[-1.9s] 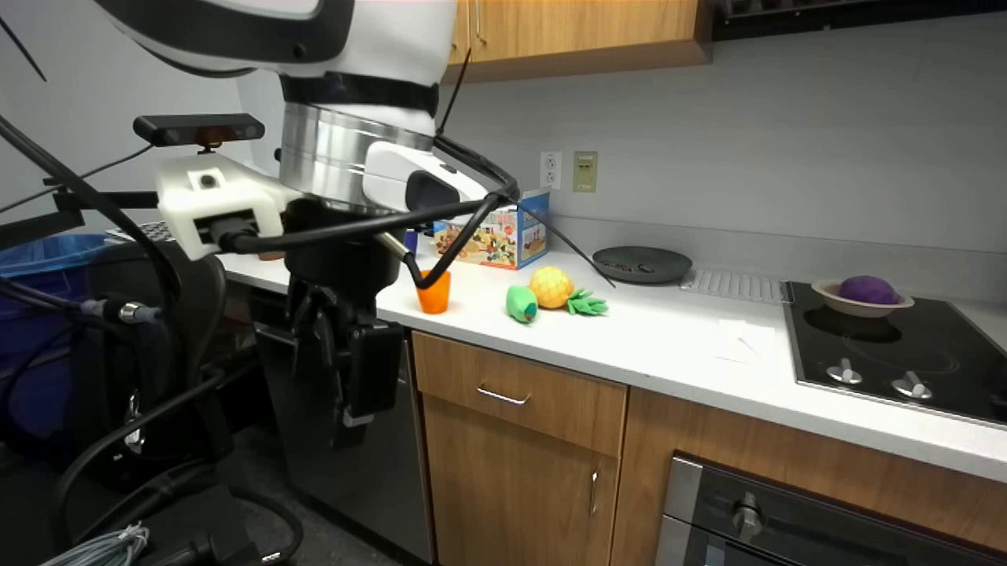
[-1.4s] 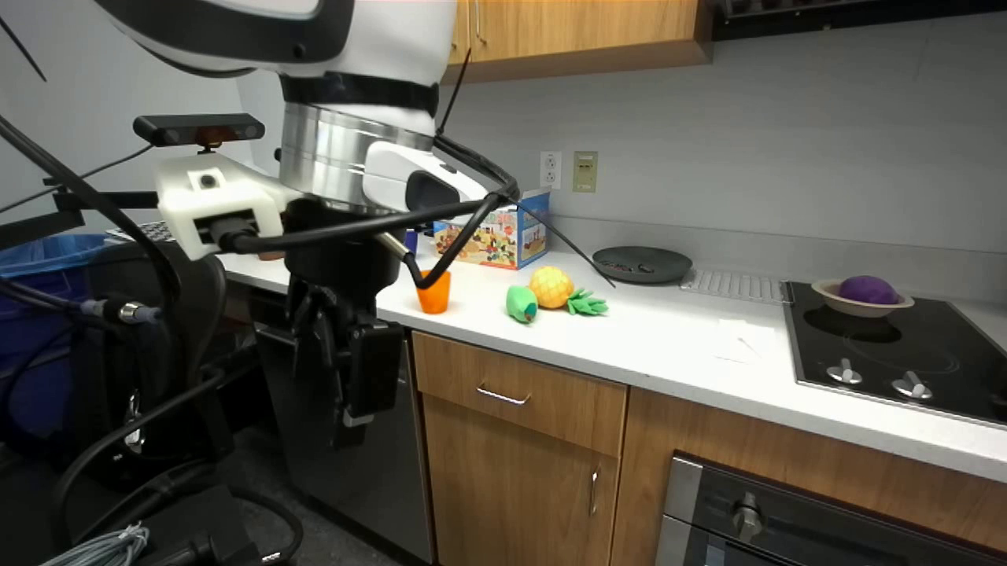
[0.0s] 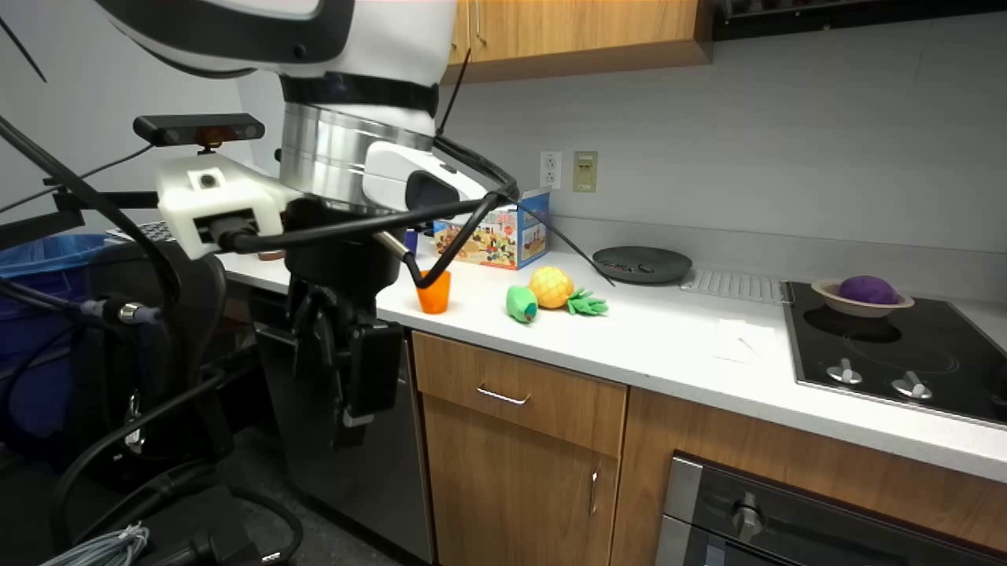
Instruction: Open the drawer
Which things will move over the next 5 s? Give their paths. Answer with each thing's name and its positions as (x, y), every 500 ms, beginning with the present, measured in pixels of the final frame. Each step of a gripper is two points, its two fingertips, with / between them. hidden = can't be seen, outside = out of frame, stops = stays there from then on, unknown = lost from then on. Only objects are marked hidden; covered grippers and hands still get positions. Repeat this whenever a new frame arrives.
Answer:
gripper: (347, 444)/(311, 382) (445, 363)/(411, 331) (483, 340)/(454, 316) (502, 374)/(473, 346) (539, 410)/(510, 376) (522, 413)/(500, 377) (516, 413)/(496, 377) (520, 425)/(501, 388) (511, 427)/(498, 388) (524, 430)/(514, 389) (525, 443)/(516, 400)

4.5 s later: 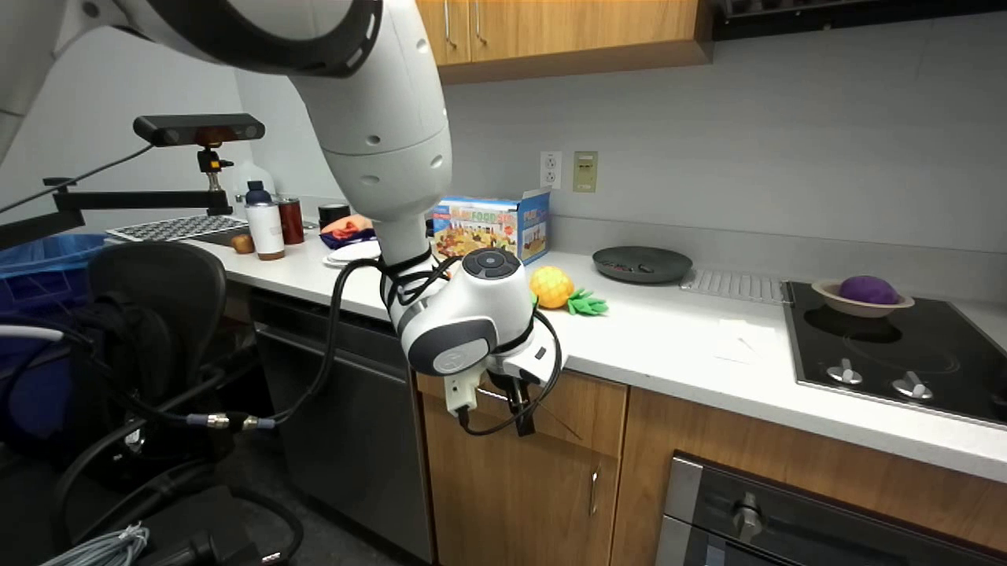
wooden drawer with metal handle: (518, 392) (518, 392) (518, 392) (510, 400) (495, 419) (487, 426) stops
gripper: (523, 430)/(513, 388) (526, 442)/(517, 399) (524, 445)/(516, 402) (500, 457)/(496, 411) (455, 486)/(460, 433) (418, 501)/(432, 446) (362, 478)/(381, 430) (343, 506)/(360, 458) (343, 508)/(359, 459) (322, 504)/(337, 463) (302, 450)/(307, 424)

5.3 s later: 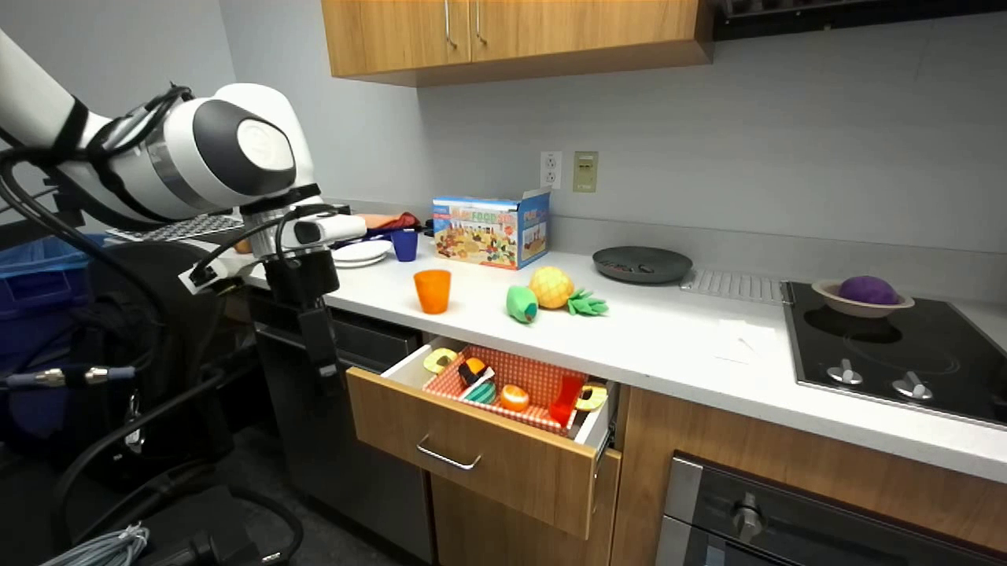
gripper: (337, 389)/(335, 371) (379, 362)/(373, 344) (385, 365)/(372, 347) (447, 349)/(408, 335) (490, 362)/(447, 349) (484, 368)/(439, 356) (511, 380)/(461, 370) (533, 382)/(485, 369) (538, 406)/(494, 387) (525, 422)/(481, 401) (504, 442)/(459, 417)

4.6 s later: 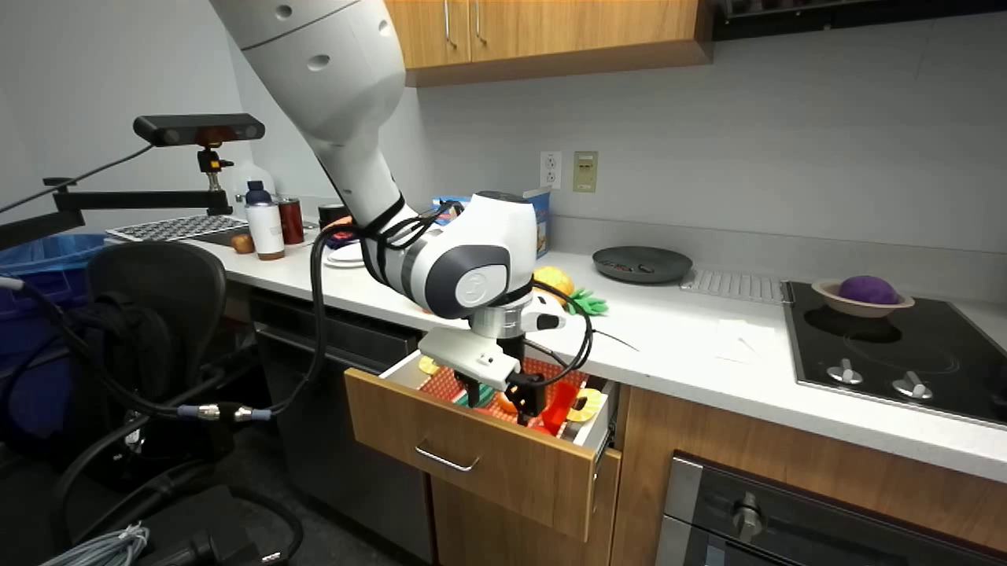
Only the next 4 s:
wooden drawer with metal handle: (483, 431) (474, 441) (456, 454) (437, 465) stops
gripper: (520, 426)/(476, 404) (499, 446)/(454, 420) (457, 478)/(414, 445) (425, 504)/(383, 462) (427, 427)/(376, 406) (397, 352)/(346, 350) (400, 309)/(348, 312) stops

